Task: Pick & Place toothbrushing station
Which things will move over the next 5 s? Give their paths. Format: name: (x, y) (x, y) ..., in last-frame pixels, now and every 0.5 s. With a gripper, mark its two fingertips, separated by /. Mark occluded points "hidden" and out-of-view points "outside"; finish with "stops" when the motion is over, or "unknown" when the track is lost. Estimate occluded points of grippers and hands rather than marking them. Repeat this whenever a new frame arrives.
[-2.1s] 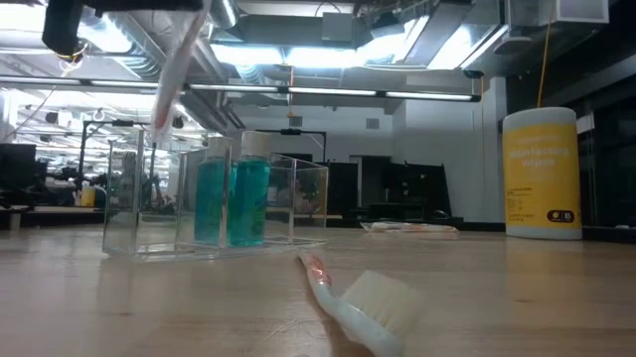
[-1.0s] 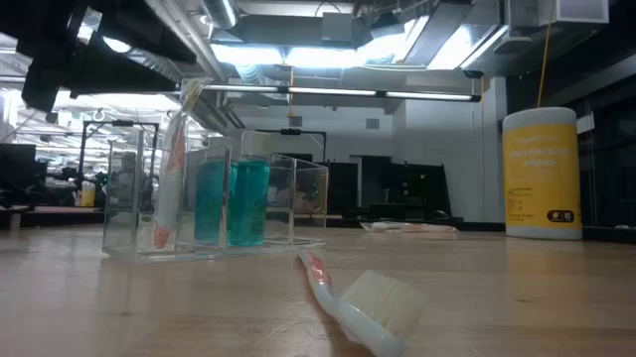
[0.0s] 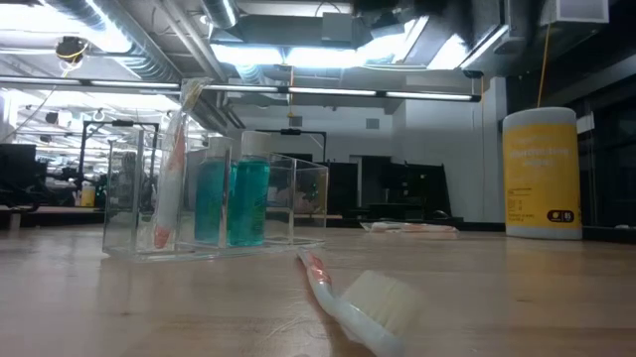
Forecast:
unwrapped orange and white toothbrush: (358, 305) (358, 305) (352, 305) (312, 303) (277, 309) (330, 322) (453, 320) (464, 321) (481, 320) (356, 299) (279, 220)
robot's left gripper: outside outside outside outside outside outside outside outside outside (126, 1)/outside (124, 9)/outside
robot's right gripper: (532, 47)/(478, 53) (322, 159)/(284, 143) (320, 215)/(274, 197) (327, 277)/(280, 260) (324, 285)/(311, 281) (454, 289)/(446, 288) (441, 88)/(441, 88) (497, 216)/(459, 216) (550, 337)/(459, 325) (428, 316)/(419, 315) (357, 223)/(354, 223)

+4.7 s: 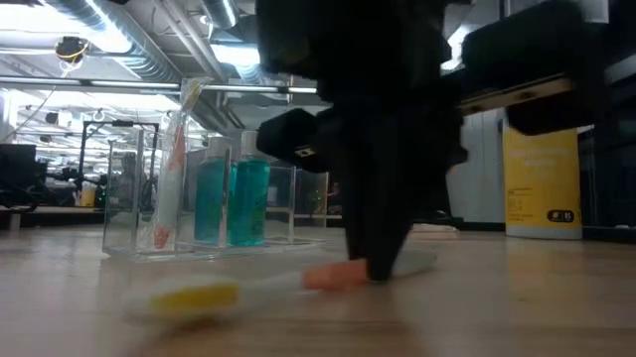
unwrapped orange and white toothbrush: (273, 285) (283, 178) (370, 16) hidden hidden hidden hidden hidden (202, 22) (189, 57) (176, 92)
robot's left gripper: (127, 0)/outside (123, 10)/outside (131, 1)/outside outside outside outside outside outside outside (190, 12)/(191, 9) (193, 48)/(194, 46)
robot's right gripper: (368, 291)/(364, 290) (395, 199)/(391, 199) outside outside outside outside outside outside outside outside outside

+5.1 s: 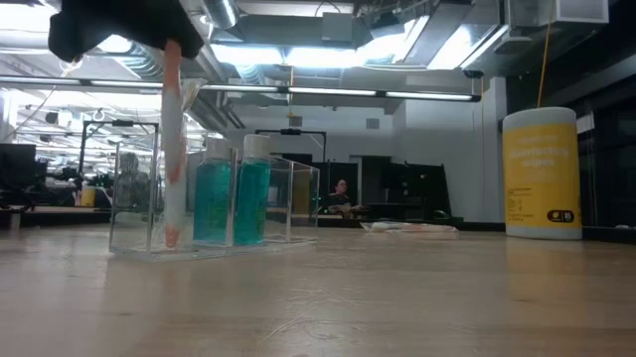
unwrapped orange and white toothbrush: (173, 99) (194, 166) stops
robot's left gripper: (198, 55)/(201, 49) (211, 14)/outside outside outside outside outside outside outside outside stops
robot's right gripper: outside outside outside (370, 69)/(368, 73) (375, 150)/(375, 151) (386, 181)/(390, 182) (378, 203)/(382, 204) (390, 206)/(390, 206) (380, 206)/(376, 206) (373, 218)/(367, 217) (368, 231)/(365, 230)

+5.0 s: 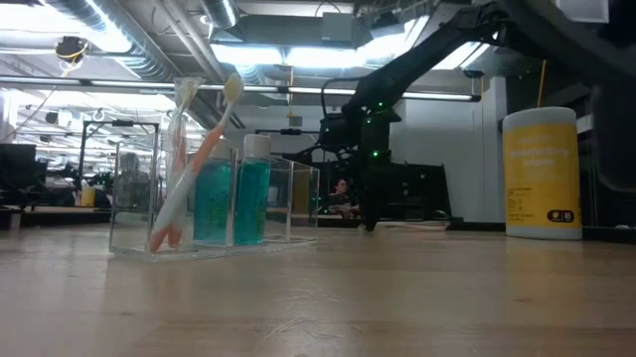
wrapped orange toothbrush: (403, 227) (395, 219) (362, 81) hidden hidden (167, 25) (176, 62) (182, 94) (177, 108) (173, 122) (169, 134)
robot's left gripper: outside outside outside (195, 27)/(206, 21) (172, 79)/(184, 76) (155, 117)/(168, 110) (157, 115)/(170, 108) (160, 113)/(173, 106) stops
robot's right gripper: (368, 231)/(365, 230) (355, 212)/(355, 212) (328, 27)/(328, 27) outside outside outside outside outside (195, 1)/(196, 6) outside/(200, 21) outside

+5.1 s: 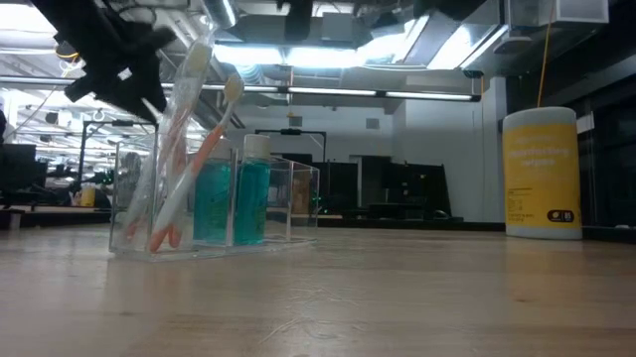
robot's left gripper: (158, 121)/(170, 115) (165, 154)/(181, 147) (155, 188)/(168, 181) (143, 207)/(157, 201) (150, 218)/(159, 214) (180, 210)/(184, 208) (146, 218)/(166, 209) (155, 224)/(163, 221) (216, 174)/(216, 174) outside outside

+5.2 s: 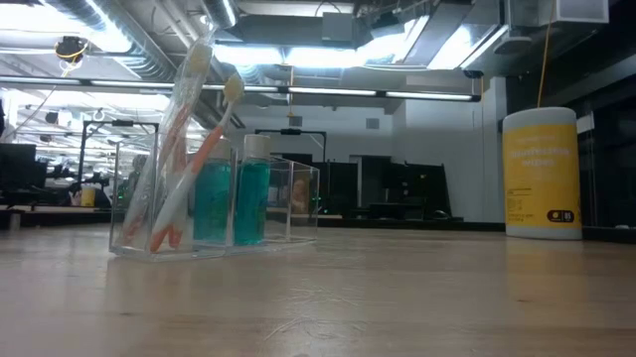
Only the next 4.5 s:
slim translucent plastic packet: hidden hidden hidden hidden hidden (315, 6) (299, 36) (292, 55) (288, 87) (283, 141)
robot's right gripper: outside outside outside outside outside outside outside outside outside (281, 61)/(281, 64)

